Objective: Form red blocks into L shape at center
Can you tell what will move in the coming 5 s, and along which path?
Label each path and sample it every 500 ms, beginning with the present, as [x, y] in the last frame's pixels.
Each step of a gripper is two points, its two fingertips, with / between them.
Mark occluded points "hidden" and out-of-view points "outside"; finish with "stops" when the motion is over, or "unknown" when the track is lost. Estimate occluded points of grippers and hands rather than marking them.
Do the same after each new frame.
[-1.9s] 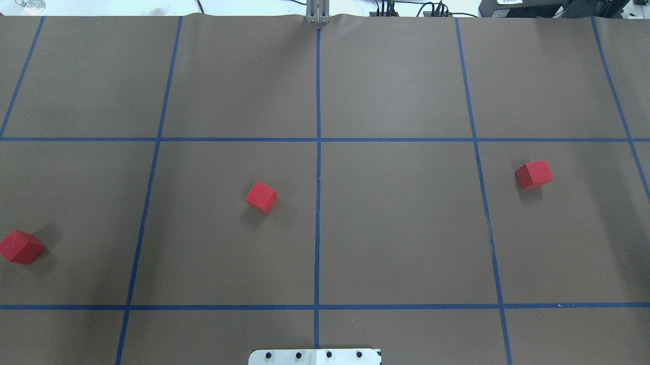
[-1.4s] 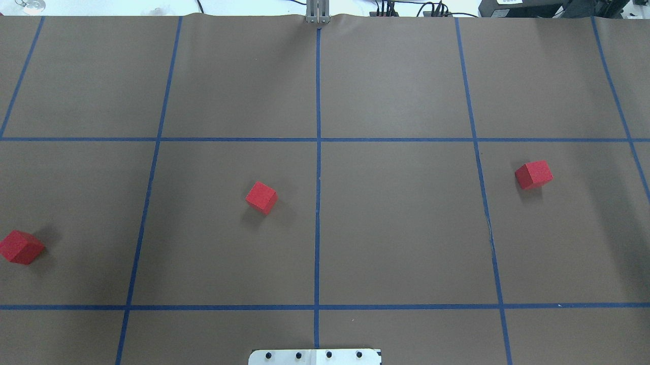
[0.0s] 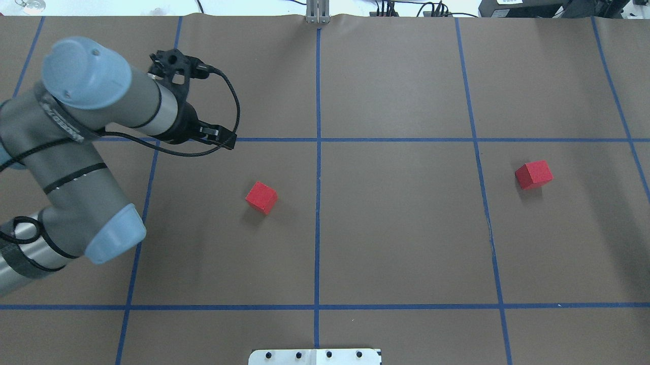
red block: [261, 197] [261, 197] [261, 197] [261, 197] [262, 198] [278, 191] [295, 184] [315, 176] [322, 171] [319, 169] [317, 168]
robot's left gripper: [189, 133]/[228, 143] [239, 161]/[274, 173] [249, 174]/[282, 186] [251, 185]/[284, 198] [249, 189]/[281, 202] [252, 196]/[276, 204] [271, 194]/[291, 197] [304, 176]/[325, 179] [314, 169]/[334, 171] [309, 169]/[330, 170] [306, 170]/[326, 171]

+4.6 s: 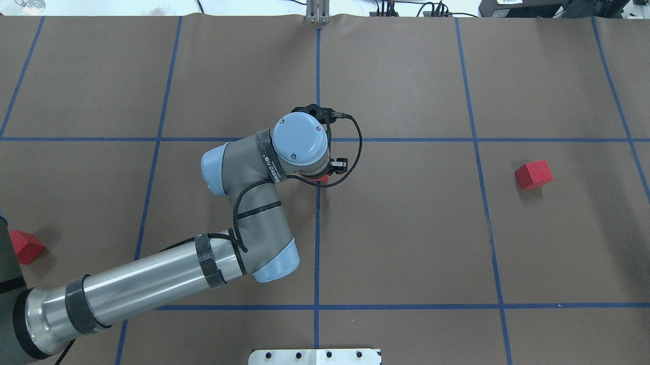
red block: [533, 174] [533, 174] [533, 174] [533, 174] [533, 174] [533, 174] [533, 174] [533, 175] [530, 168] [442, 171] [343, 175]
robot's left gripper: [308, 169]/[329, 170] [306, 170]/[326, 171] [298, 161]/[334, 163] [259, 113]/[296, 111] [168, 83]/[206, 82] [144, 79]/[181, 78] [143, 80]/[181, 79] [143, 81]/[180, 80] [140, 83]/[177, 82] [99, 87]/[136, 88] [24, 103]/[61, 105]
robot's right gripper: outside outside outside outside [559, 155]/[590, 144] [522, 164]/[552, 152] [522, 174]/[552, 163] [526, 183]/[555, 172] [524, 178]/[542, 172] [452, 154]/[475, 147] [334, 180]/[358, 177]

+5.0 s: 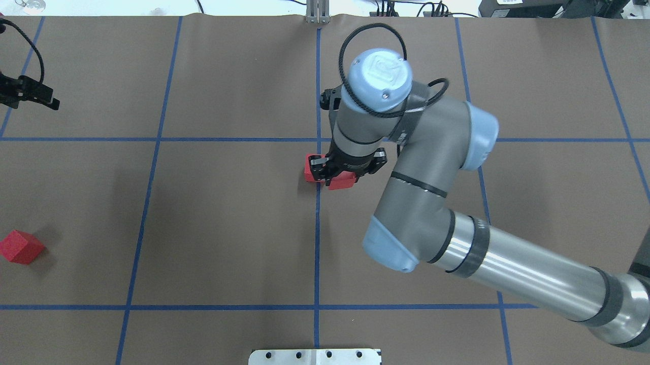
red block: [341, 175] [307, 189] [307, 189] [314, 188] stops
robot's left gripper: [23, 104]/[60, 106] outside/[32, 118] outside/[31, 117] outside/[32, 118] outside/[33, 117] outside/[34, 116] outside/[34, 115] outside/[27, 119] outside outside outside
robot's right gripper: [333, 181]/[357, 177] [294, 195]/[316, 194] [298, 196]/[321, 195] [304, 193]/[326, 193] [306, 191]/[328, 190] [307, 189]/[329, 189] [303, 187]/[332, 187] [296, 179]/[334, 178] [310, 146]/[349, 148] [345, 121]/[384, 123] [357, 117]/[395, 119]

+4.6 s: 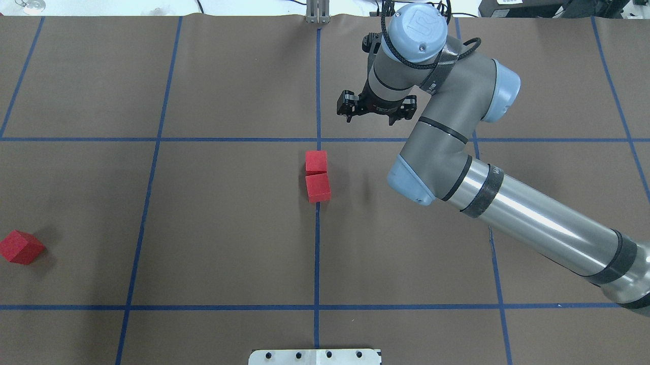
red block: [21, 247] [21, 247] [21, 247] [21, 247] [21, 247] [20, 249] [18, 250] [29, 239] [82, 195] [155, 152] [218, 138]
robot's left gripper: outside outside outside/[10, 211] outside/[19, 224] outside/[28, 226] outside/[37, 228] [2, 252]/[32, 233] [11, 245]/[33, 231] [70, 193]/[91, 178] [141, 156]/[157, 139] [202, 139]/[213, 121]
robot's right gripper: [349, 119]/[388, 122] [357, 117]/[396, 118] [357, 111]/[396, 113] [358, 109]/[396, 111] [360, 108]/[399, 110] [361, 106]/[400, 109] [361, 106]/[400, 108] [372, 103]/[411, 106] [403, 105]/[442, 105] [440, 113]/[478, 107] [453, 119]/[490, 111]

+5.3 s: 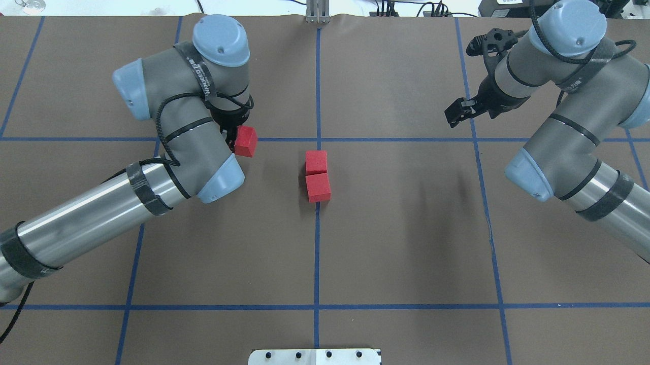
red block: [244, 141] [270, 143] [283, 149] [289, 157] [291, 160] stops
robot's left gripper: [229, 149]/[236, 130] [265, 155]/[269, 137] [274, 159]/[277, 141] [282, 169]/[285, 152] [283, 171]/[284, 154] [284, 173]/[285, 155] [285, 173]/[286, 156] [286, 175]/[287, 155] [287, 178]/[290, 148] [264, 150]/[270, 119] [177, 127]/[198, 99]
robot's right gripper: [452, 123]/[489, 115] [454, 126]/[491, 117] [453, 126]/[490, 117] [452, 125]/[489, 116] [453, 125]/[489, 116] [452, 125]/[489, 116] [452, 125]/[488, 116] [451, 124]/[488, 116] [450, 124]/[487, 115] [454, 117]/[491, 109] [471, 103]/[509, 96]

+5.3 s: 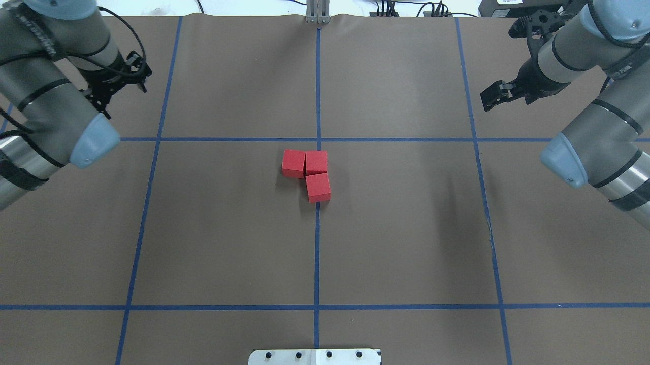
robot's left gripper: [109, 115]/[142, 91] [4, 94]/[50, 82] outside outside outside outside outside outside outside outside outside
robot's right gripper: [486, 106]/[525, 100] [524, 98]/[564, 90] [573, 92]/[613, 84] [609, 97]/[648, 91] [642, 110]/outside outside outside outside stops

